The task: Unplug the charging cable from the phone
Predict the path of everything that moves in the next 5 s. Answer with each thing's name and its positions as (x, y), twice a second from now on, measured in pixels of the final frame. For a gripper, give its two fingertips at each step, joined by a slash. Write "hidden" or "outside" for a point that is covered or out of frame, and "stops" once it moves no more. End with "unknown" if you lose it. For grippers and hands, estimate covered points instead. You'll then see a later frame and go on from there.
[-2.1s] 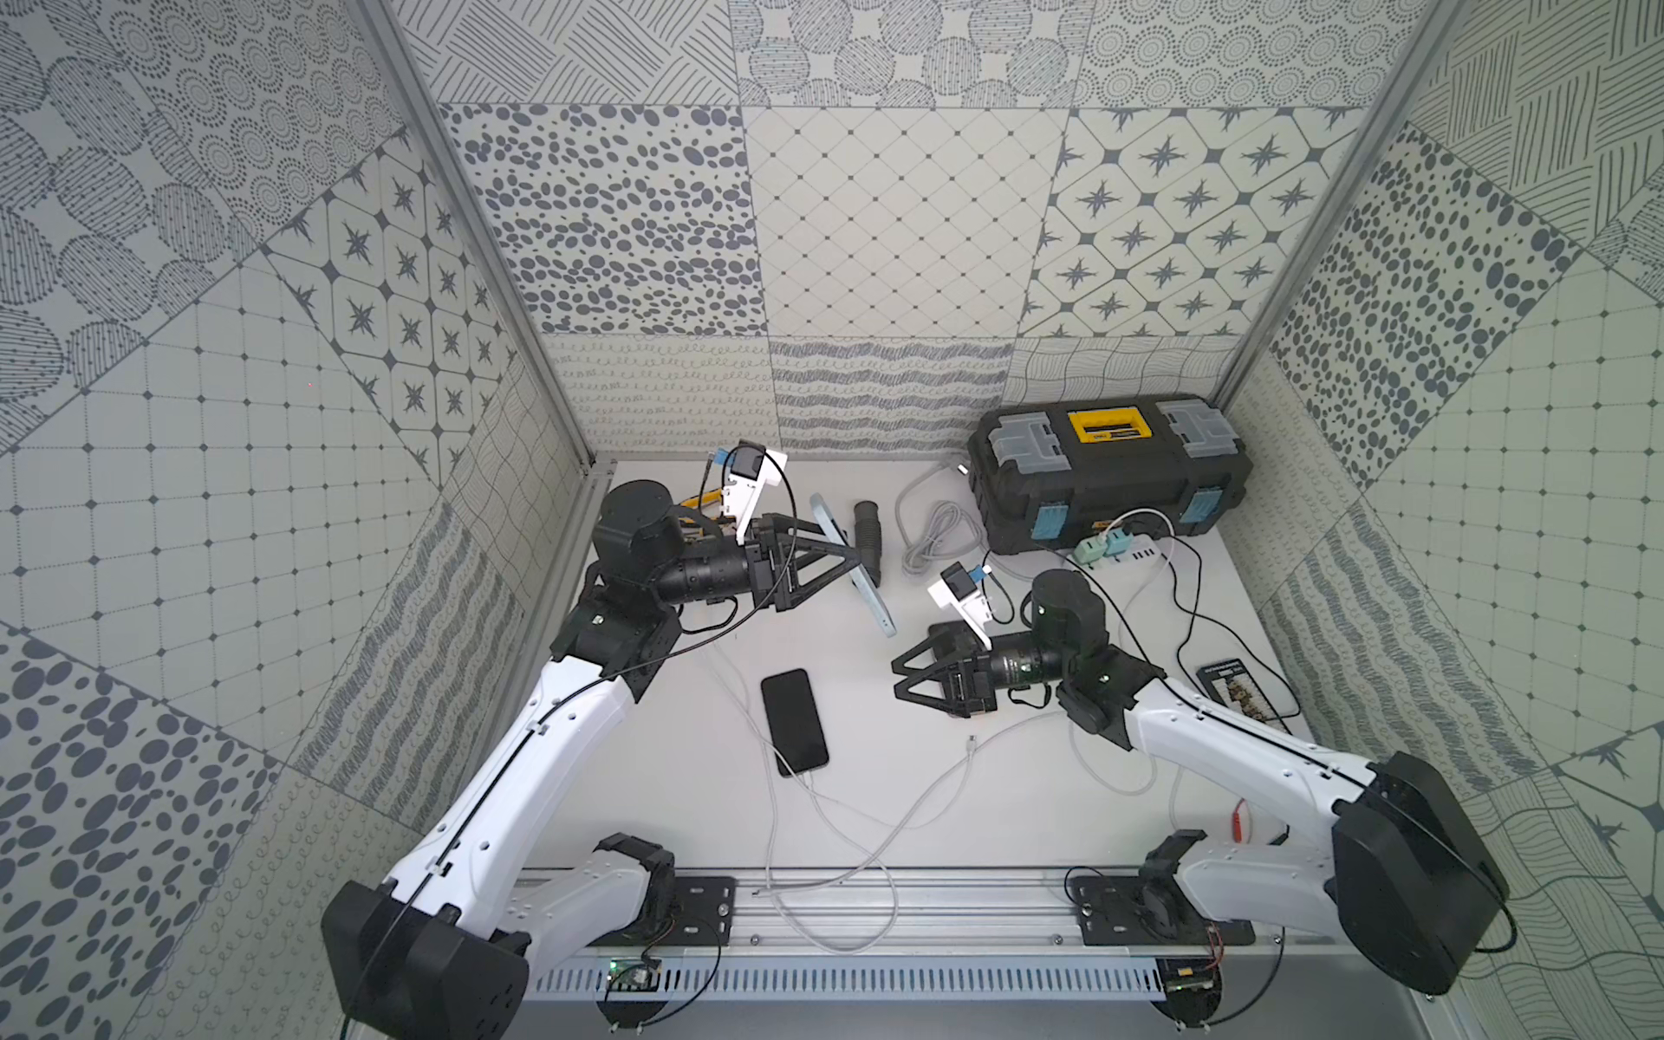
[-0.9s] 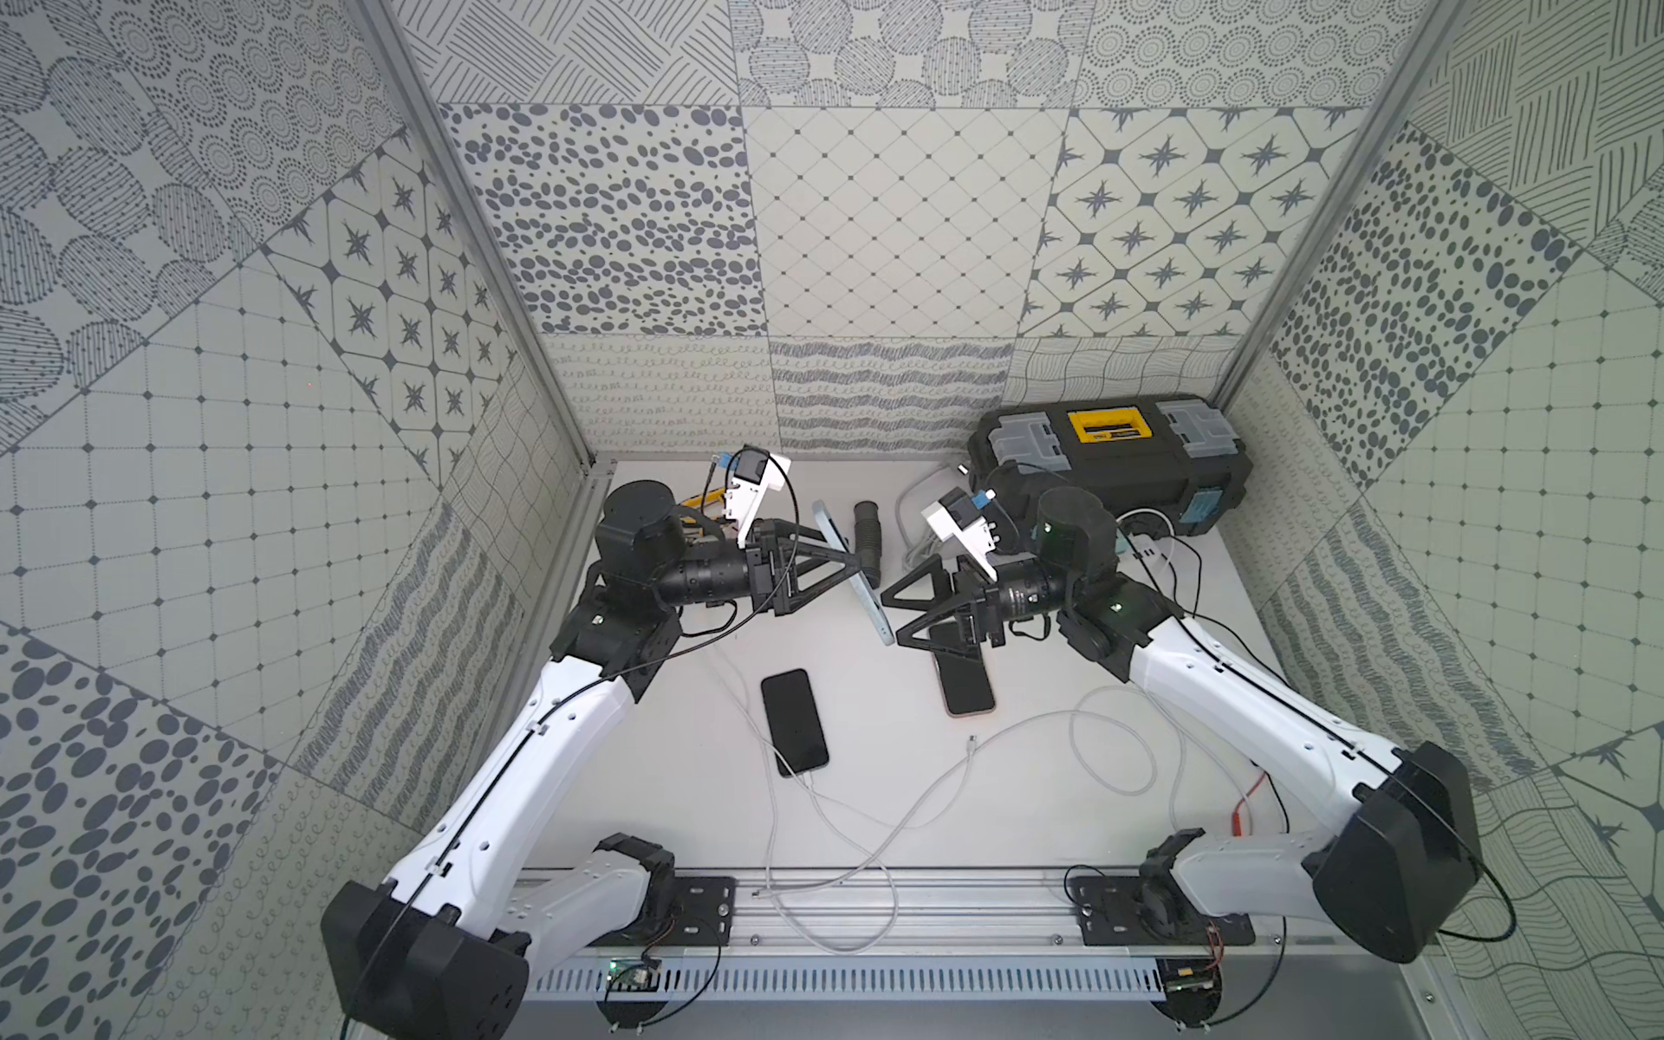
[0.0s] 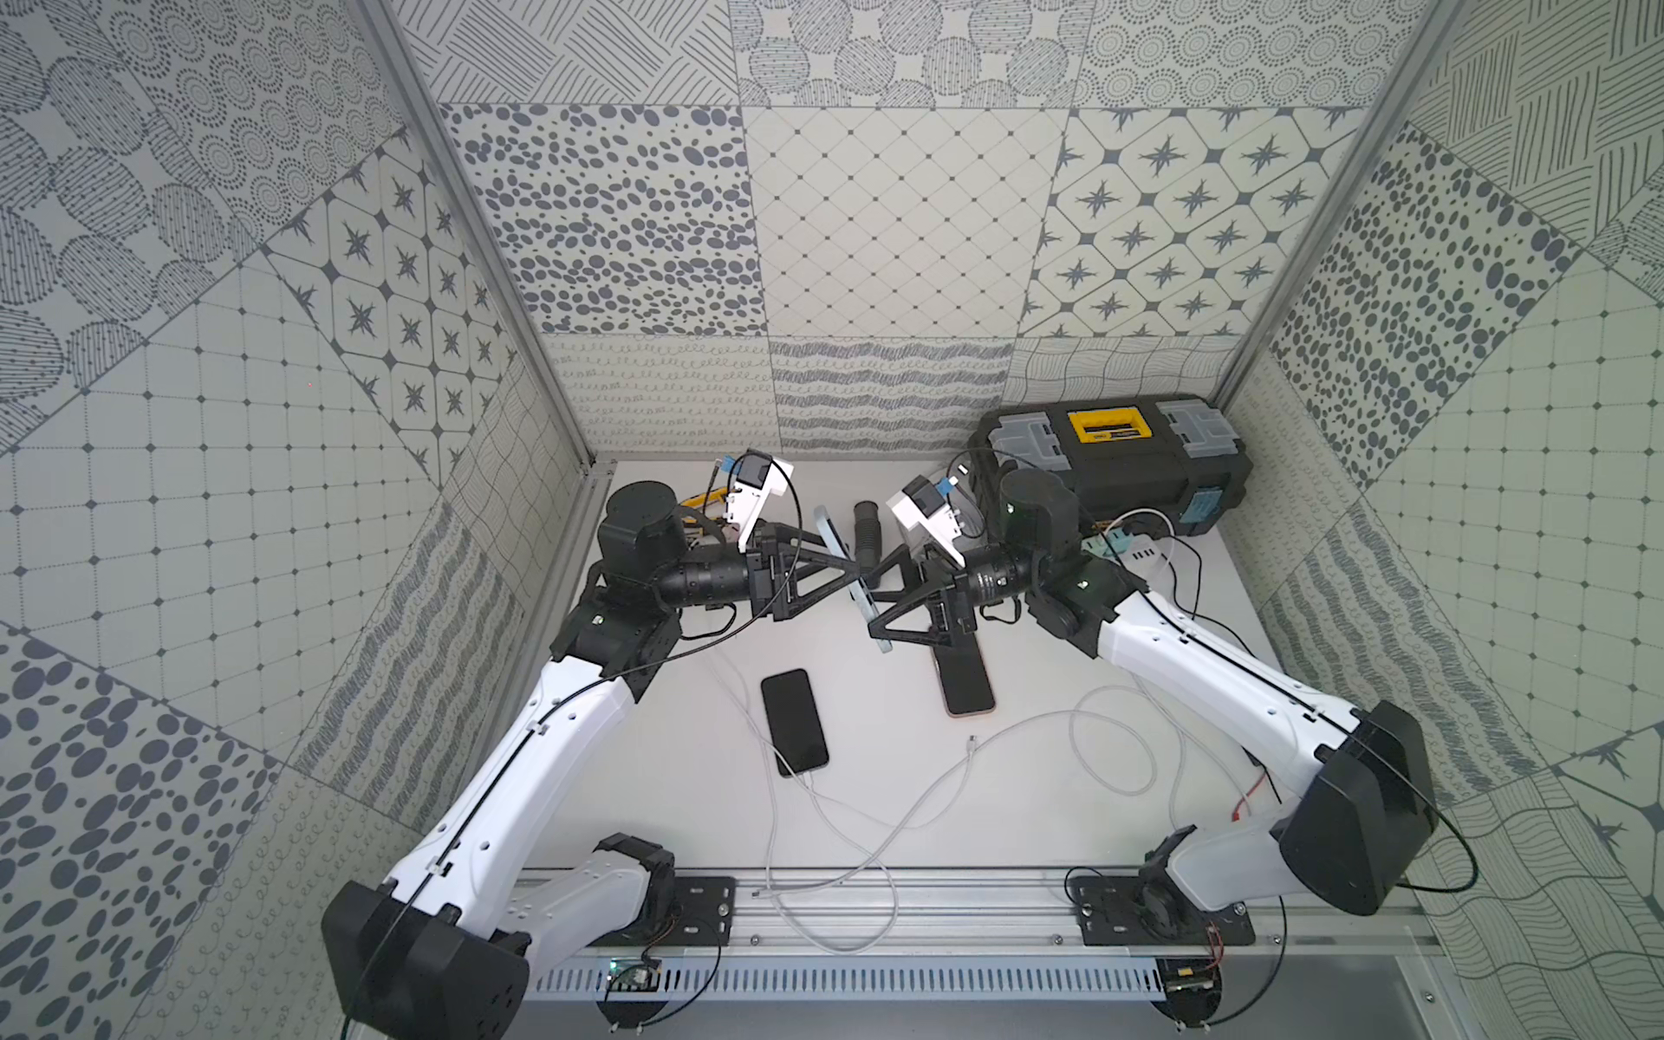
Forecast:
phone with light blue case: (853, 580) (853, 585) (853, 585) (850, 588) (865, 586) (874, 607) (872, 643) (882, 669) (889, 689) stops
robot's left gripper: (847, 551)/(858, 564) (847, 556)/(858, 568) (847, 557)/(858, 569) (840, 553)/(857, 572) (802, 540)/(839, 557) (773, 537)/(822, 546) (764, 539)/(815, 545) stops
robot's right gripper: (870, 631)/(853, 597) (862, 627)/(849, 600) (862, 627)/(849, 601) (860, 627)/(848, 601) (860, 621)/(869, 600) (859, 633)/(895, 618) (857, 668)/(903, 650) (861, 691)/(907, 677) (867, 706)/(914, 693) stops

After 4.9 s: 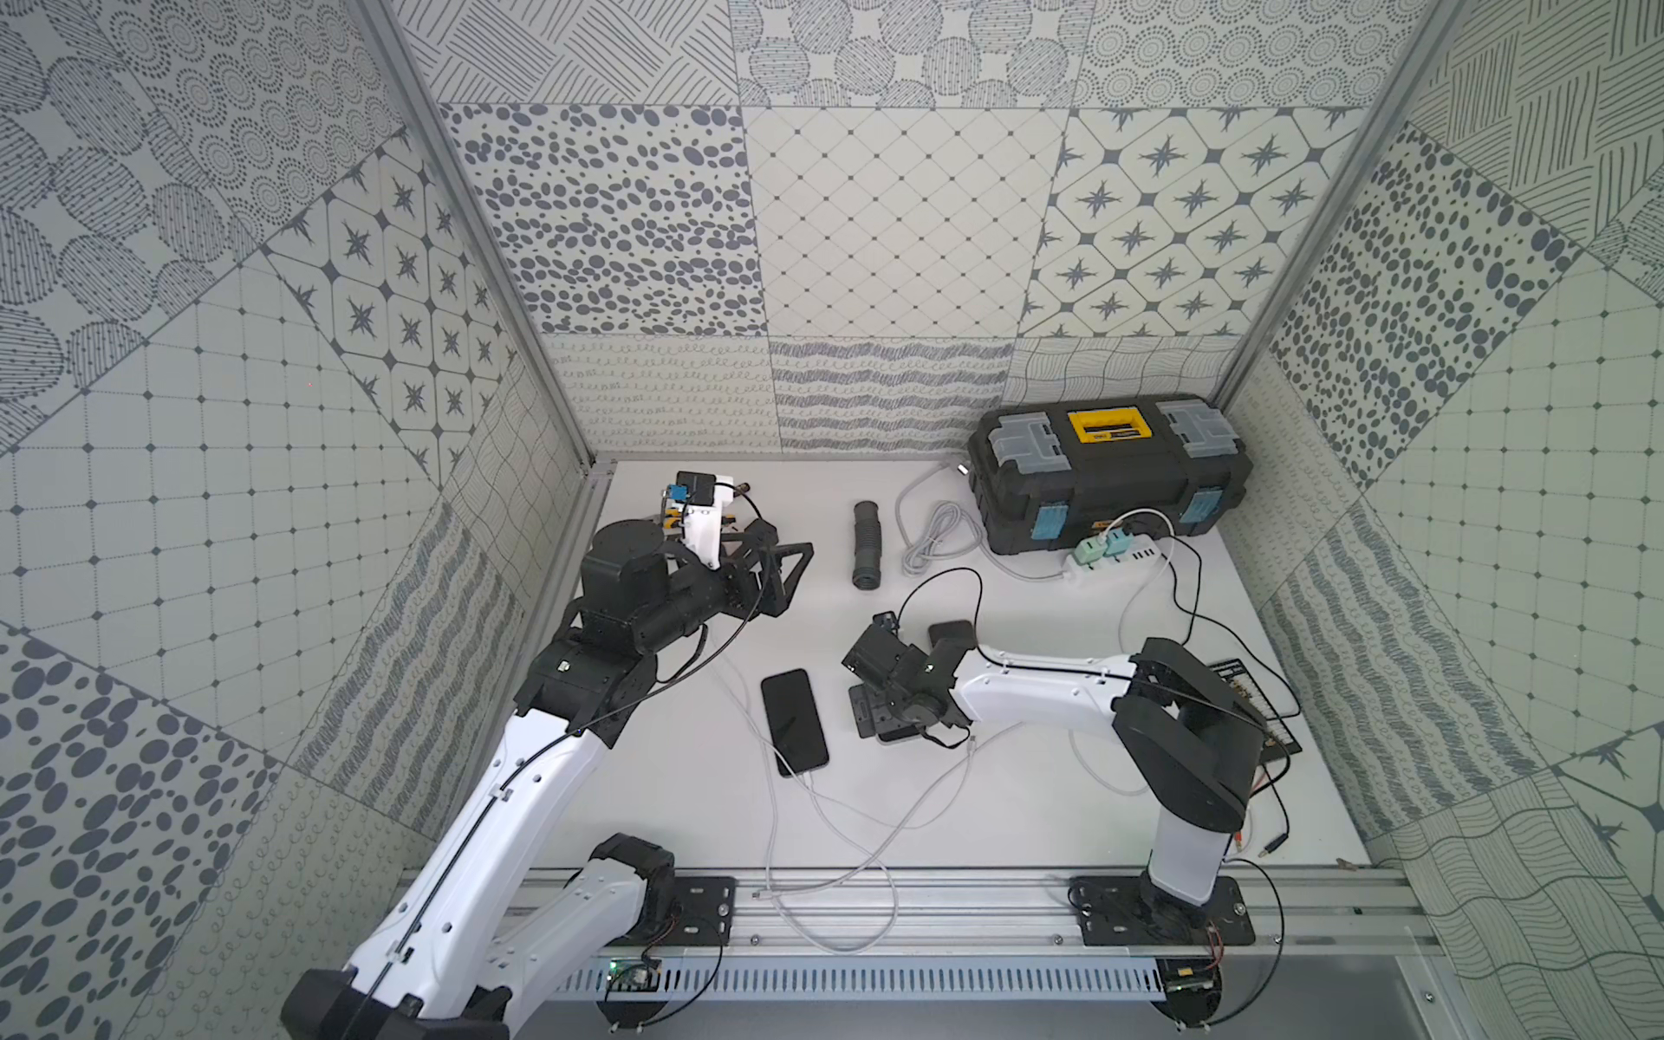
phone with darker blue case: (793, 720) (793, 720) (793, 720) (793, 720) (793, 720) (794, 720) (800, 715) (811, 701) (827, 672) (840, 645) (846, 625)
white charging cable: (803, 822) (803, 822) (803, 822) (803, 822) (803, 822) (803, 822) (804, 820) (806, 817) (810, 804) (815, 789) (817, 780)
robot's left gripper: (753, 539)/(807, 544) (743, 542)/(800, 546) (730, 544)/(790, 547) (721, 543)/(781, 544) (717, 544)/(779, 544) (714, 544)/(776, 544) (713, 544)/(775, 544) (710, 544)/(773, 543) (712, 544)/(774, 544) (727, 544)/(785, 549) (763, 547)/(812, 559)
robot's right gripper: (864, 710)/(922, 694) (807, 689)/(868, 668) (774, 706)/(833, 683) (761, 706)/(819, 682) (764, 714)/(821, 690) (766, 713)/(818, 692) (771, 710)/(816, 691) (780, 698)/(824, 679) (800, 650)/(845, 632) (815, 626)/(852, 613) (829, 612)/(845, 605)

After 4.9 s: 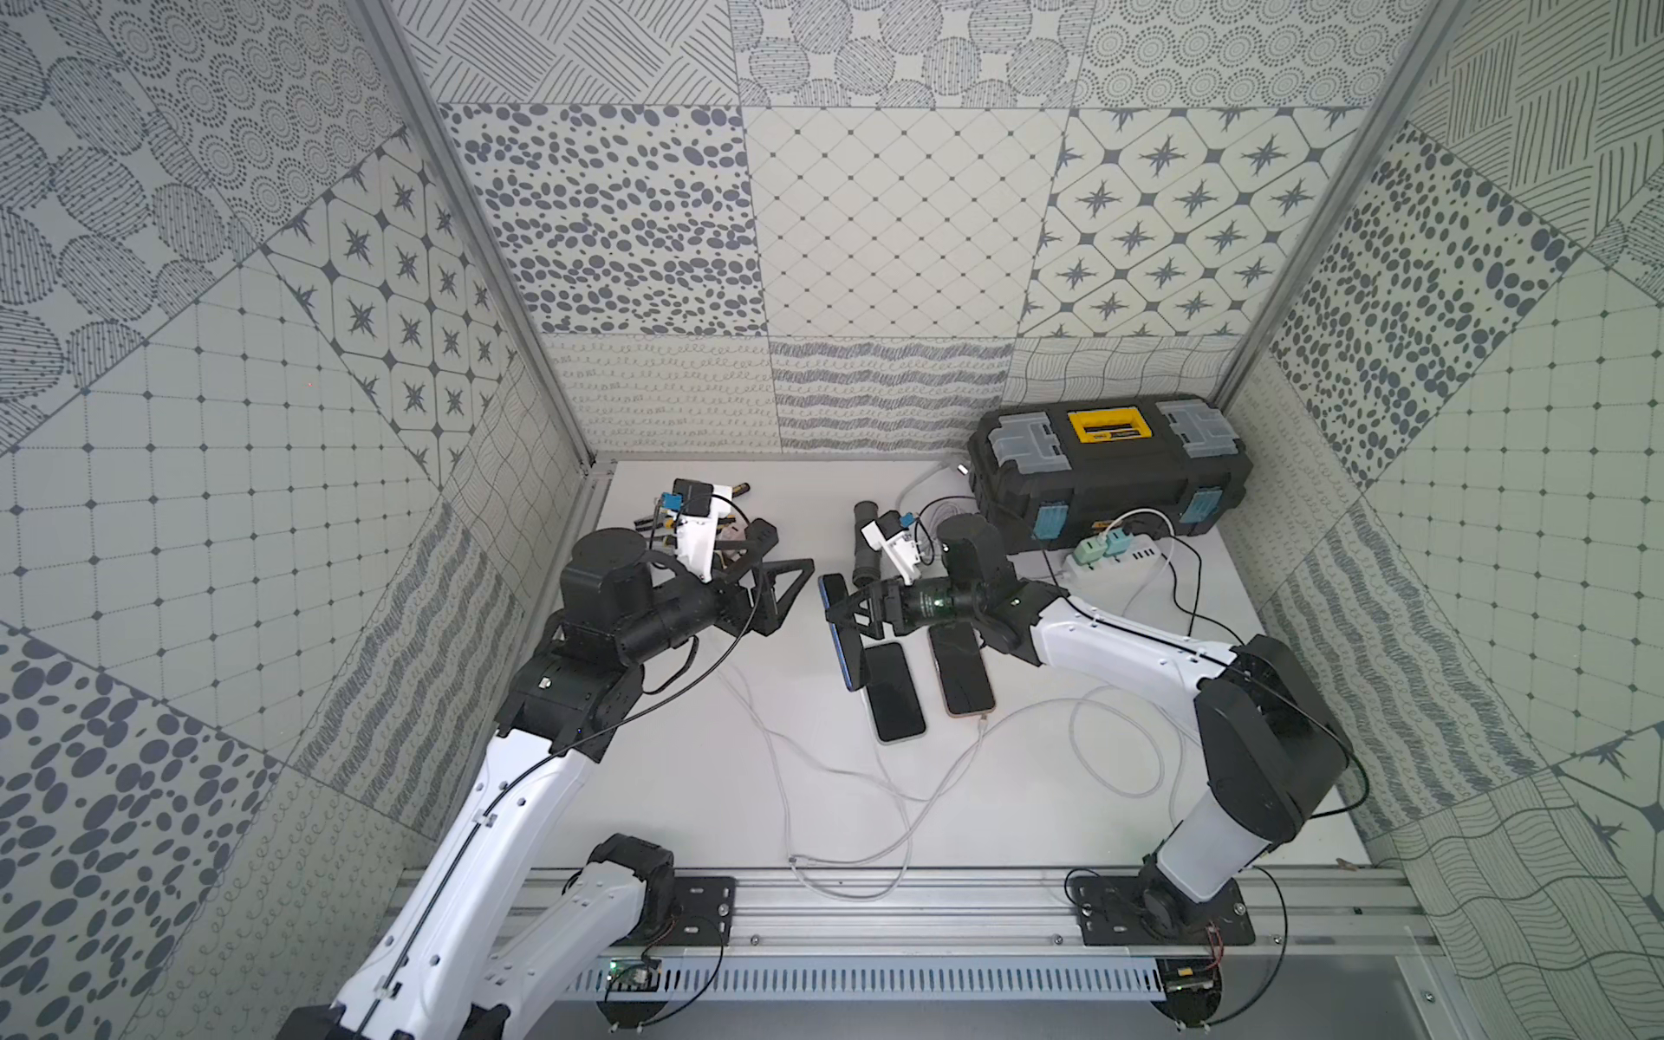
phone with darker blue case: (842, 632) (863, 599) (870, 594) (865, 600) (858, 606) stops
robot's left gripper: (756, 548)/(807, 559) (791, 548)/(831, 558) (820, 550)/(847, 552) (830, 555)/(852, 552) (830, 560)/(852, 556) (832, 558)/(852, 555) (834, 557)/(850, 556) (832, 555)/(847, 557) (831, 545)/(847, 549) stops
robot's right gripper: (826, 616)/(847, 608) (859, 575)/(858, 574) (870, 568)/(858, 567) (858, 577)/(845, 575) (851, 584)/(837, 581) (847, 586)/(833, 582) (846, 588)/(832, 583) (849, 591)/(832, 582) (879, 623)/(859, 595) (888, 667)/(876, 639) (880, 697)/(874, 678)

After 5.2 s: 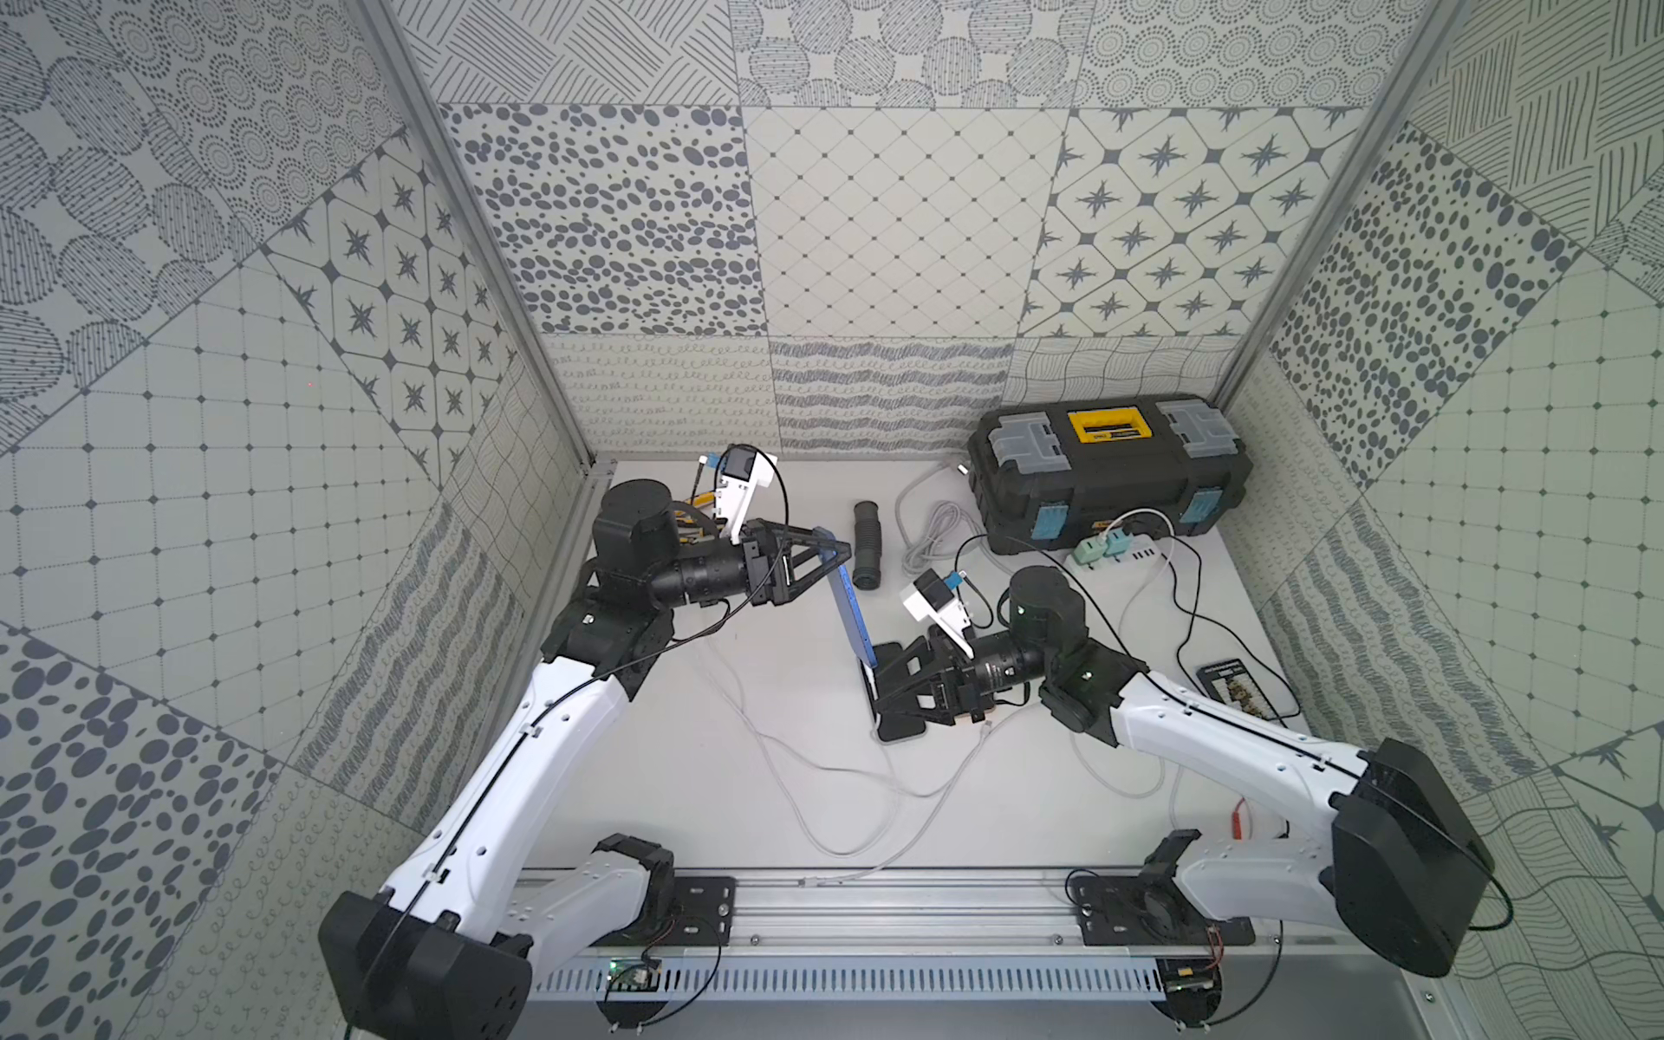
robot's right gripper: (877, 705)/(871, 689) (867, 705)/(867, 705) (869, 710)/(869, 710) (862, 725)/(861, 717) (859, 722)/(855, 696) (863, 705)/(855, 667) (856, 681)/(842, 642) (851, 672)/(836, 635) (844, 662)/(828, 626) stops

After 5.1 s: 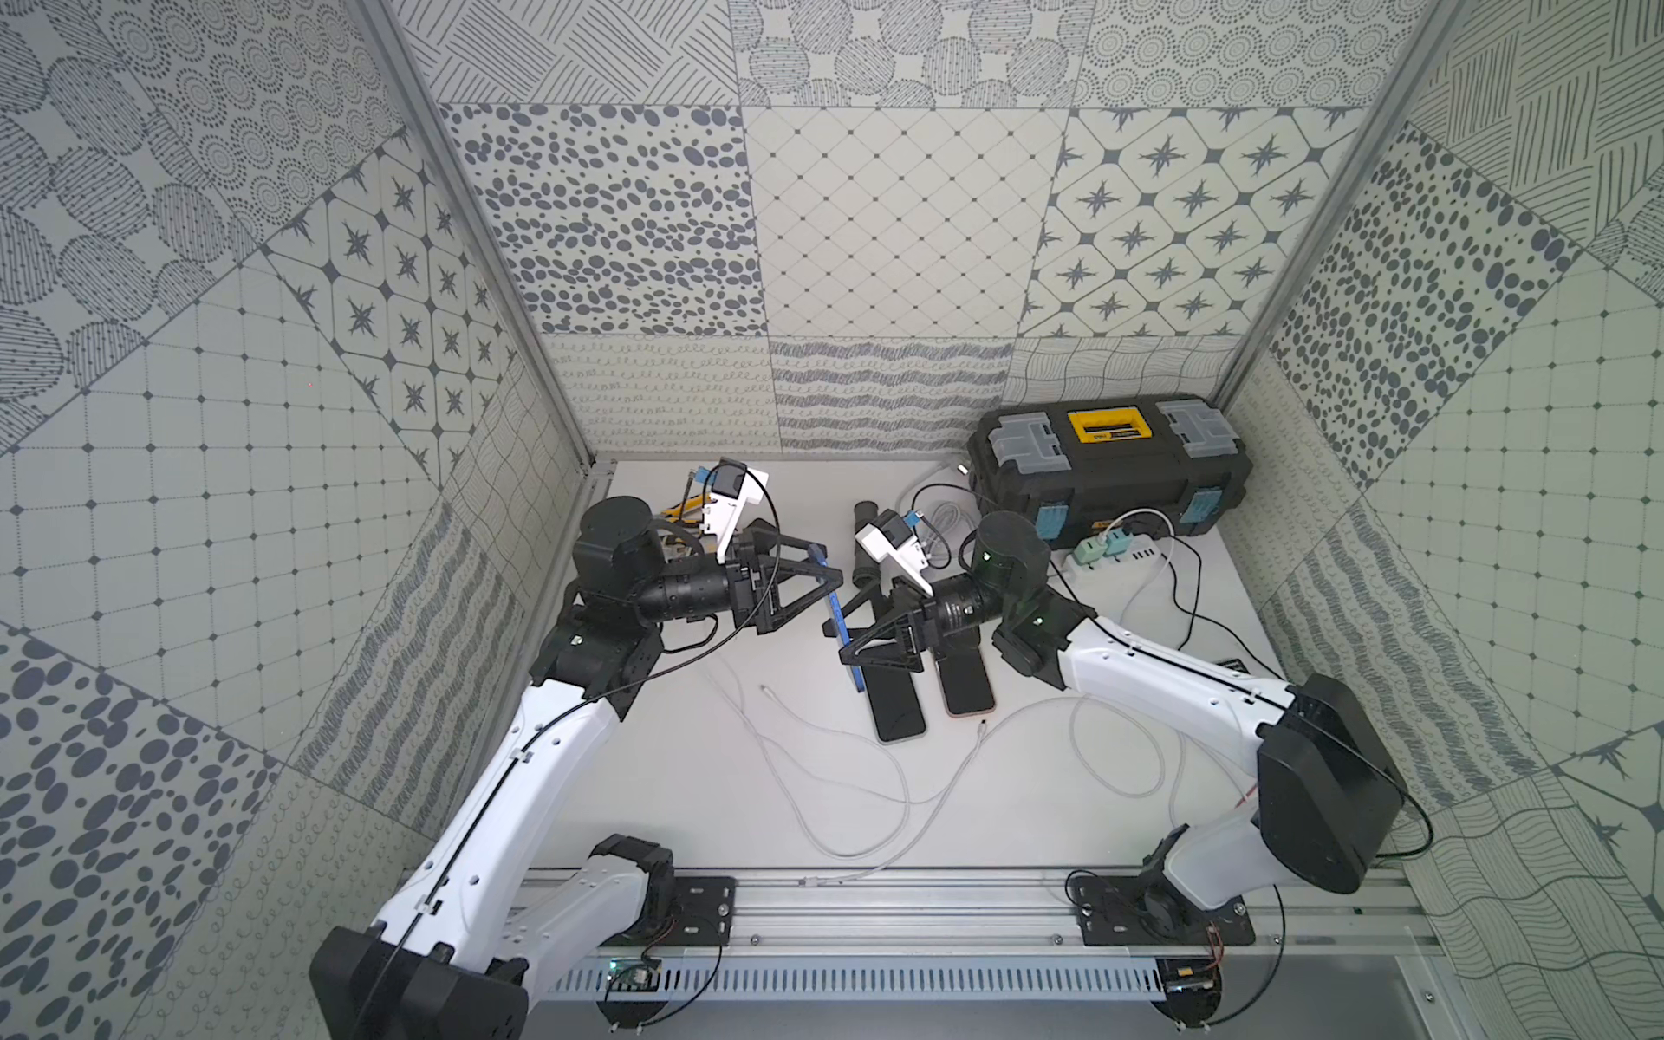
phone with darker blue case: (840, 621) (832, 621) (827, 611) (821, 623) (816, 647) (819, 668) stops
robot's left gripper: (825, 553)/(840, 570) (788, 538)/(825, 552) (731, 533)/(787, 537) (710, 535)/(772, 533) (703, 534)/(765, 530) (699, 535)/(762, 532) (697, 537)/(760, 534) (697, 539)/(761, 536) (697, 542)/(760, 539) (696, 572)/(758, 564) (704, 588)/(766, 588)
robot's right gripper: (841, 655)/(825, 632) (830, 648)/(828, 632) (812, 638)/(837, 626) (800, 648)/(842, 635) (793, 667)/(839, 657) (795, 685)/(841, 675) (799, 695)/(844, 684) (799, 694)/(844, 684) (794, 684)/(851, 672) (856, 607)/(916, 597) (972, 599)/(1031, 587)

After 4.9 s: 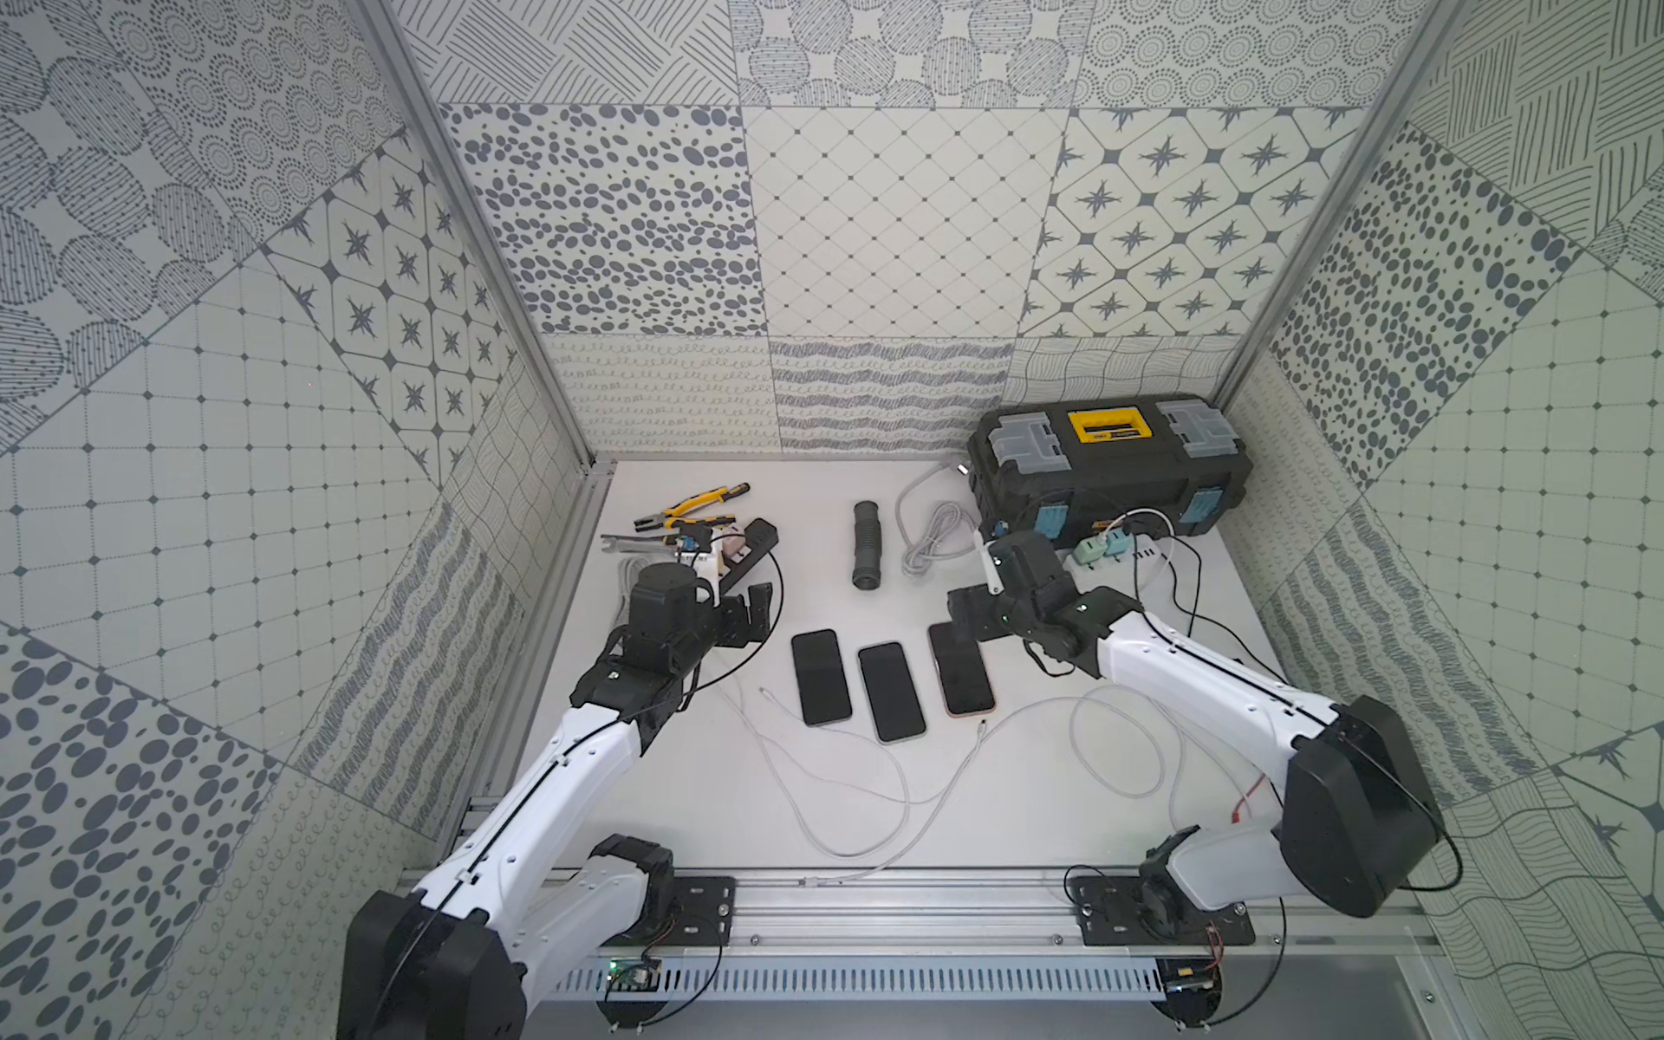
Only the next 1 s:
robot's left gripper: (704, 587)/(766, 584) (706, 602)/(767, 610) (702, 624)/(760, 634)
robot's right gripper: (948, 605)/(1006, 592) (1040, 587)/(1098, 585) (1067, 590)/(1124, 593)

